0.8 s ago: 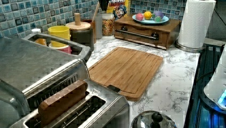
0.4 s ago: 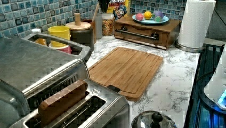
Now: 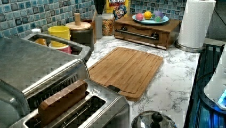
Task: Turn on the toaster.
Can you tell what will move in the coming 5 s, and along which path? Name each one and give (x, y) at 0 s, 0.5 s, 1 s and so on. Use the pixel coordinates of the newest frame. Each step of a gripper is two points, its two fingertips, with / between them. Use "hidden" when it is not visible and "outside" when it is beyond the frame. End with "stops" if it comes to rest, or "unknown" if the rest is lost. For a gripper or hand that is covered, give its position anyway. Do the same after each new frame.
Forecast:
black robot gripper: (100, 14)/(101, 13) (100, 21)/(101, 20) (99, 29)/(100, 28) (111, 42)/(112, 41) (122, 54)/(123, 53) (117, 63)/(118, 61) (109, 74)/(110, 72) (113, 79)/(114, 77) (116, 83)/(118, 82) (119, 87)/(120, 85) (115, 89)/(116, 87)

